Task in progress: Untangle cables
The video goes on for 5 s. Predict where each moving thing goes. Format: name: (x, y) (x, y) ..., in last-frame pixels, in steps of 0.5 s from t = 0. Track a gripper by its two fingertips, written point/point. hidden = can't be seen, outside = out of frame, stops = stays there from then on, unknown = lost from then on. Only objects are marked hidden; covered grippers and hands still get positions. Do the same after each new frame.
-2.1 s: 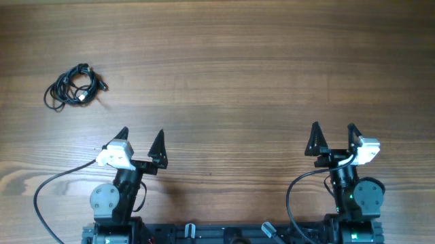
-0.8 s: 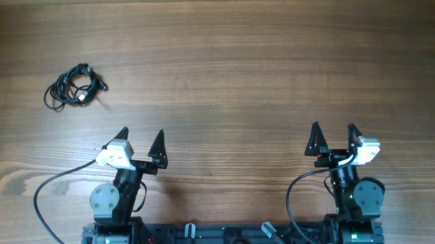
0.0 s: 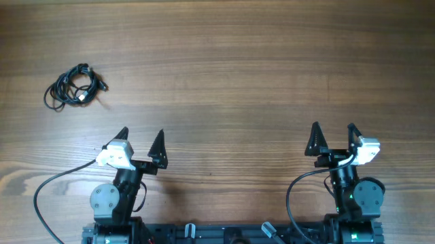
robot's left gripper: (126, 128)/(160, 131) (126, 128)/(160, 131) (126, 128)/(160, 131) (126, 128)/(160, 131) (112, 142)/(148, 140) (109, 110)/(147, 99) (97, 104)/(132, 86) (77, 110)/(106, 86) (98, 101)/(99, 99) (89, 99)/(99, 89) (78, 98)/(86, 90)

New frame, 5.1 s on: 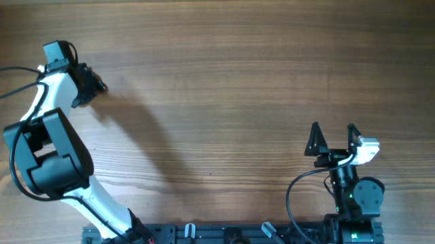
tangled black cable bundle: (75, 87) (129, 91) (170, 108) (170, 110) (171, 112) (171, 112) (171, 112) (171, 112) (173, 112) (177, 111) (179, 111)
robot's left gripper: (81, 93)/(85, 89) (121, 85)/(121, 85) (173, 103)/(173, 103) (170, 107)/(175, 105) (157, 111)/(188, 99) (160, 104)/(189, 93) (153, 117)/(181, 106) (151, 97)/(167, 89) (184, 108)/(185, 108) (173, 114)/(188, 111) (166, 106)/(195, 100)

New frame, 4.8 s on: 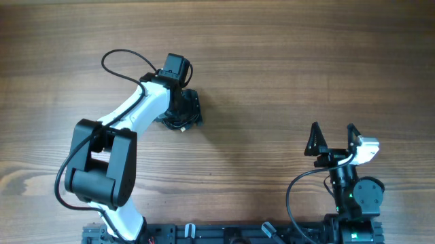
tangled black cable bundle: (179, 111) (179, 111) (179, 111) (179, 111) (179, 111) (179, 111) (179, 111) (180, 111) (181, 112) (192, 115) (195, 116)
robot's left gripper: (168, 113)/(194, 109) (161, 95)/(193, 88) (161, 95)/(193, 88) (161, 95)/(193, 88) (161, 94)/(194, 87) (167, 103)/(167, 103) (176, 109)/(177, 108) (185, 117)/(185, 117) (178, 106)/(186, 102) (204, 121)/(210, 119) (182, 109)/(182, 109)
robot's right gripper: (315, 123)/(348, 125) (315, 123)/(348, 125) (315, 123)/(348, 125) (315, 123)/(348, 125) (315, 123)/(348, 124) (298, 105)/(327, 99) (275, 101)/(291, 102) (286, 88)/(286, 88) (264, 90)/(272, 91) (256, 87)/(283, 90) (257, 86)/(283, 90)

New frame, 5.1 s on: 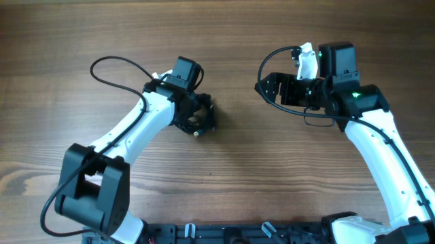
tangled black cable bundle: (195, 116) (195, 116) (191, 117) (185, 120) (180, 123) (177, 124) (181, 124) (189, 126) (197, 127) stops
robot's left gripper: (182, 110)/(182, 110) (180, 119)/(180, 119) (176, 122)/(176, 122) (179, 118)/(181, 118) (167, 115)/(170, 114) (160, 110)/(166, 107) (169, 113)/(177, 108) (185, 113)/(192, 110) (192, 115)/(199, 111) stops
robot's right gripper: (257, 86)/(283, 90) (242, 92)/(244, 92) (210, 121)/(213, 121) (204, 94)/(208, 93) (196, 127)/(201, 127) (205, 106)/(212, 106) (203, 110)/(210, 104) (209, 113)/(216, 108) (217, 120)/(220, 115) (220, 124)/(224, 117) (220, 119)/(220, 119)

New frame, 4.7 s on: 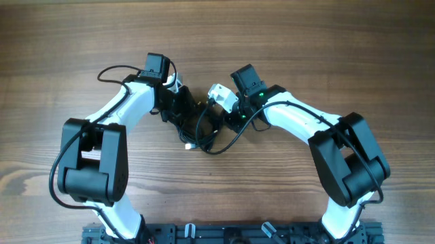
tangled black cable bundle: (199, 127) (195, 127) (207, 132) (206, 131) (208, 124) (225, 109) (243, 99) (234, 113) (237, 112) stops
robot's left gripper: (192, 114)/(200, 109) (190, 114)/(199, 108) (200, 119)/(215, 111) (205, 117)/(213, 113) (206, 118)/(213, 114) (199, 117)/(206, 113) (191, 108)/(200, 95) (194, 117)/(207, 105) (210, 130)/(226, 121) (222, 128)/(222, 128) (218, 126)/(218, 126)
robot's right gripper: (220, 121)/(221, 118) (217, 118)/(217, 118) (216, 113)/(216, 113) (228, 128)/(233, 121) (227, 128)/(228, 128) (264, 65)/(264, 66) (263, 73)/(264, 73) (254, 107)/(254, 107) (257, 118)/(257, 118) (254, 120)/(260, 121) (257, 129)/(263, 129)

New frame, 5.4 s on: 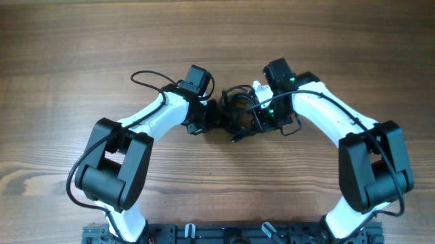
tangled black cable bundle: (238, 115) (242, 87) (227, 87) (216, 96) (205, 106) (213, 111) (214, 114) (217, 113) (220, 112) (221, 113) (220, 116)
robot's left gripper: (217, 126)/(217, 126) (216, 109)/(226, 97) (216, 90)/(219, 82) (201, 110)/(202, 109) (191, 110)/(192, 109) (192, 126)/(214, 111) (196, 115)/(204, 111) (205, 117)/(206, 117) (205, 117)/(206, 117) (197, 121)/(198, 120) (189, 119)/(190, 119)
robot's right gripper: (257, 128)/(258, 128) (254, 93)/(255, 93) (242, 86)/(242, 86) (267, 109)/(268, 109) (243, 113)/(252, 111) (238, 117)/(250, 113) (237, 126)/(249, 123) (232, 119)/(238, 116) (240, 116)/(241, 115) (295, 102)/(295, 102) (257, 113)/(266, 111)

